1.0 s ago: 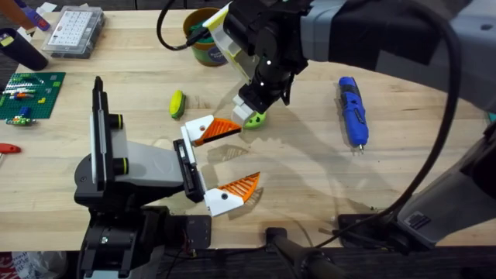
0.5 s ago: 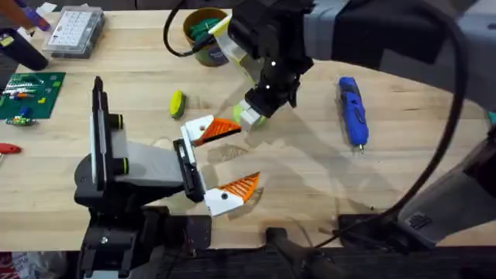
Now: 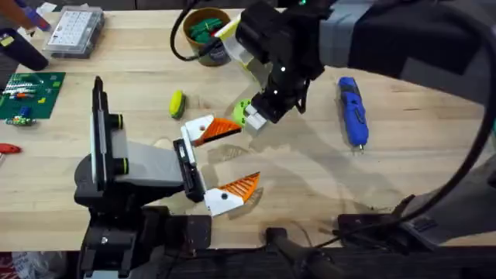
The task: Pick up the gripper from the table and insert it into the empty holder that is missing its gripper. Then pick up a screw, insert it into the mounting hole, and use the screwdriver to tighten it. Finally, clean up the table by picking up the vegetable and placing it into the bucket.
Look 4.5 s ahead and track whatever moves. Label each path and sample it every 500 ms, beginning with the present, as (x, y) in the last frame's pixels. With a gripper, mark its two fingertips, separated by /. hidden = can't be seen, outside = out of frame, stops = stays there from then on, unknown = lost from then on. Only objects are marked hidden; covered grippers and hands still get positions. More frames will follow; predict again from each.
right gripper: (253, 133)/(248, 126) (251, 134)/(246, 128) (250, 133)/(245, 127) (247, 132)/(243, 126) (247, 132)/(245, 120) (248, 134)/(249, 110) (249, 135)/(251, 105) stops

